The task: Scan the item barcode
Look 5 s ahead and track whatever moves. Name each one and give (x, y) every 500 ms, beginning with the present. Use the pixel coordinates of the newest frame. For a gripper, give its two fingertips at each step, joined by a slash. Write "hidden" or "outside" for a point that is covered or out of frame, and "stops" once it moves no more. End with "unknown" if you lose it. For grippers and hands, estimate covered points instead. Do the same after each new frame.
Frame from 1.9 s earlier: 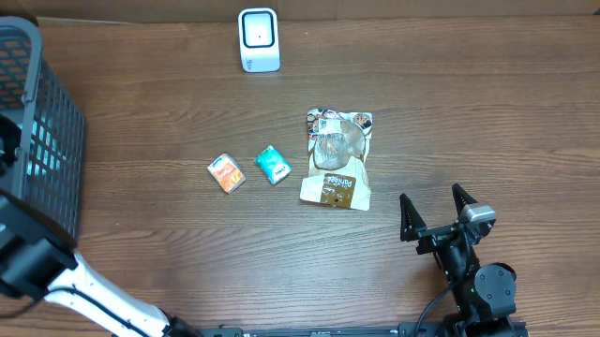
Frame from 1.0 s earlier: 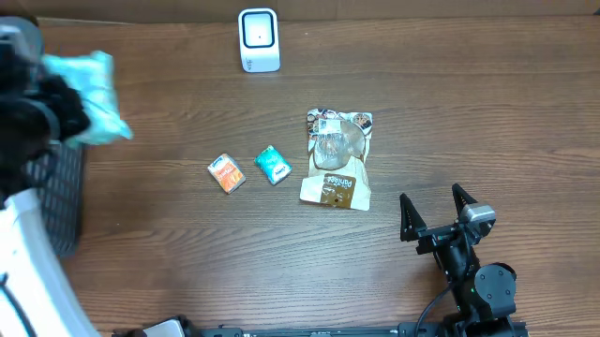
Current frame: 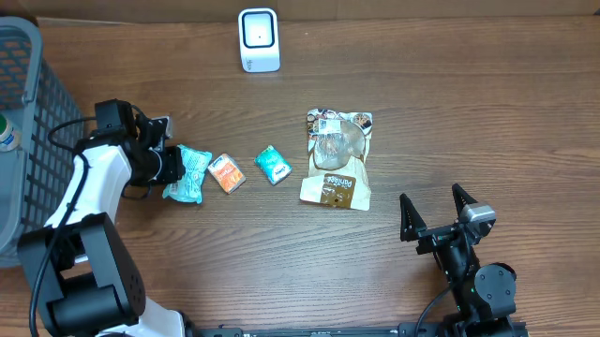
light turquoise soft packet: (187, 174) (213, 169) (228, 167) stops
orange tissue pack: (226, 173) (245, 178) (256, 182) stops
robot's left gripper: (178, 165)/(178, 164) (218, 159)/(218, 159) (204, 160)/(231, 154) (179, 111)/(221, 100) (137, 31)/(196, 23) outside outside outside outside outside outside

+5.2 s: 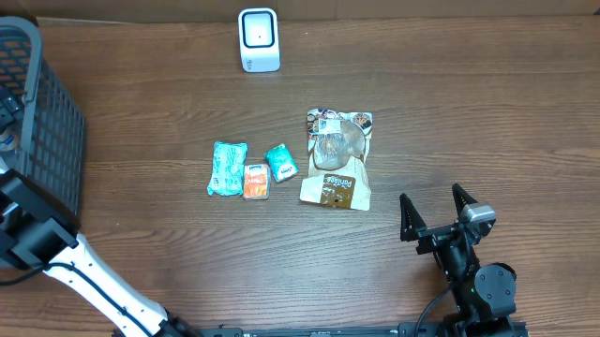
jar with green lid: (4, 133) (5, 131) hidden (79, 44) (148, 93) (172, 111) (177, 119) (181, 126) (184, 132) stops
robot's left gripper: outside outside outside outside/(28, 6) (134, 79)/(167, 72) (155, 99)/(184, 94) (164, 102)/(191, 97) (166, 112)/(196, 105) (154, 109)/(198, 100) (121, 84)/(180, 71) (121, 107)/(180, 104)

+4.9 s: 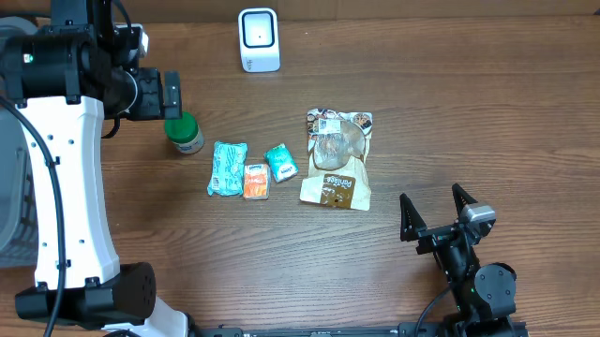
robot's left gripper: (122, 108)/(181, 103) (119, 107)/(178, 104) (82, 110)/(141, 101) (81, 115)/(139, 106) (81, 115)/(139, 106) (81, 115)/(139, 106) (69, 111)/(129, 103) (87, 107)/(142, 97) (201, 84)/(201, 84) (297, 90)/(297, 90) (334, 123)/(334, 123)
robot's right gripper: (405, 196)/(451, 186) (405, 196)/(451, 186) (405, 196)/(451, 186) (405, 196)/(451, 186) (405, 196)/(451, 186) (405, 196)/(451, 186) (400, 200)/(445, 186) (400, 192)/(447, 176) (381, 151)/(426, 143) (420, 129)/(459, 141) (410, 136)/(433, 147)

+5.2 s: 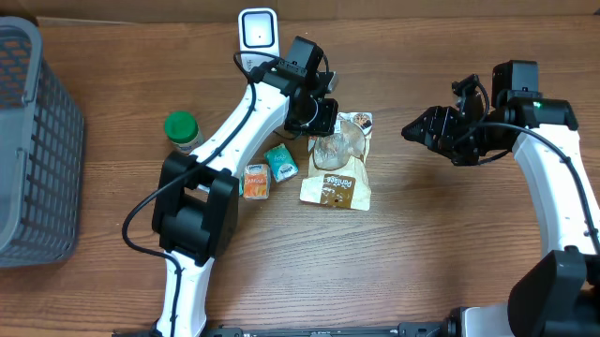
beige and brown food pouch: (337, 159) (338, 160) (338, 160) (339, 160) (339, 160) (337, 162) (344, 157) (351, 153) (358, 134) (363, 106) (364, 96)
robot's left gripper: (332, 128)/(332, 128) (328, 142)/(328, 142) (320, 153)/(320, 153) (317, 156)/(317, 156) (317, 157)/(317, 157) (309, 161)/(309, 161) (276, 92)/(276, 92) (147, 67)/(150, 67) (42, 82)/(103, 74) stops
robot's right gripper: (405, 134)/(426, 144) (400, 133)/(424, 143) (390, 142)/(412, 153) (369, 156)/(390, 167) (344, 156)/(358, 163) (347, 165)/(351, 167) (355, 157)/(359, 159) (364, 152)/(368, 152) (369, 147)/(373, 147) (378, 112)/(382, 111) (385, 110)/(390, 109)

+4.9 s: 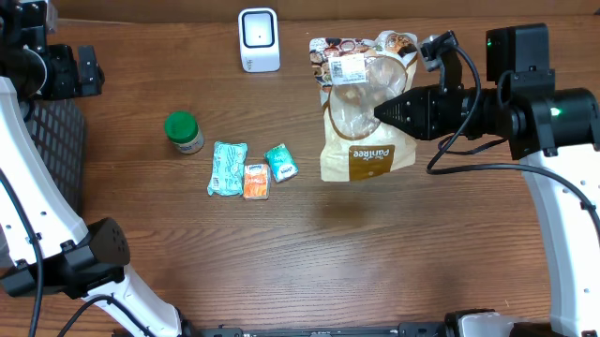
beige and brown food pouch: (366, 106) (358, 58) (327, 18) (303, 11) (295, 14) (293, 13) (366, 25) (404, 64) (429, 109) (450, 135) (450, 133)
robot's right gripper: (382, 112)/(386, 111) (366, 59)/(373, 58) outside (300, 5)/(303, 1) (302, 16)/(305, 12) (294, 22)/(296, 18) (369, 9)/(377, 5) (438, 73)/(444, 73) (440, 114)/(444, 116) (460, 139)/(463, 142) (460, 137)/(463, 140)

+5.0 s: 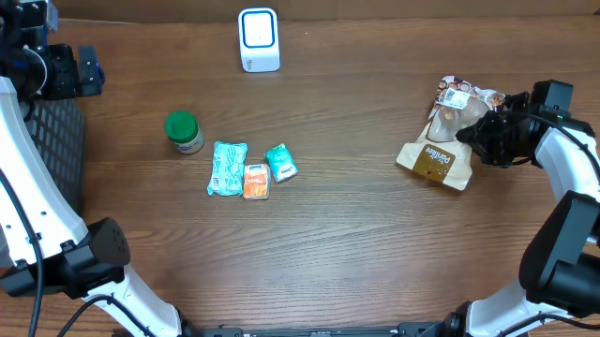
teal tissue pack: (281, 163) (281, 163) (281, 163) (281, 163) (281, 163) (280, 163) (279, 164) (278, 164) (297, 135) (309, 113) (319, 96)
beige and brown food pouch: (450, 133) (443, 146) stops
robot's right gripper: (460, 137)/(463, 140) (452, 138)/(473, 158) (426, 93)/(461, 113) (324, 117)/(354, 118) (296, 149)/(316, 148) (292, 161)/(306, 160) (287, 163)/(301, 162) (288, 169)/(289, 169) (306, 145)/(306, 145) (322, 113)/(322, 113) (331, 111)/(331, 111)

